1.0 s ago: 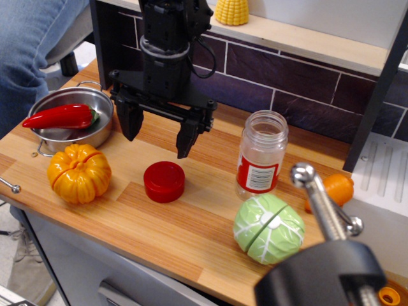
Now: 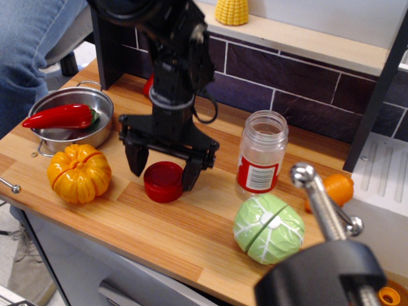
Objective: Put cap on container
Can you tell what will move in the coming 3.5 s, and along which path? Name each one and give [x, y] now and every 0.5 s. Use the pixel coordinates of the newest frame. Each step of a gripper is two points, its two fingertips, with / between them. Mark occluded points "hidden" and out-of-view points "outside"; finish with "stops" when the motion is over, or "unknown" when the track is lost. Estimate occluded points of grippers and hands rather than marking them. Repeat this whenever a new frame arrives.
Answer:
red cap: [164, 182] [168, 172] [178, 134] [238, 118] [270, 115] [272, 116] stops
black gripper: [137, 176]/[187, 191] [142, 176]/[190, 189] [152, 140]/[201, 150] [207, 128]/[267, 132] [240, 128]/[300, 128] [242, 128]/[300, 129] [245, 128]/[300, 130] [247, 129]/[300, 131]

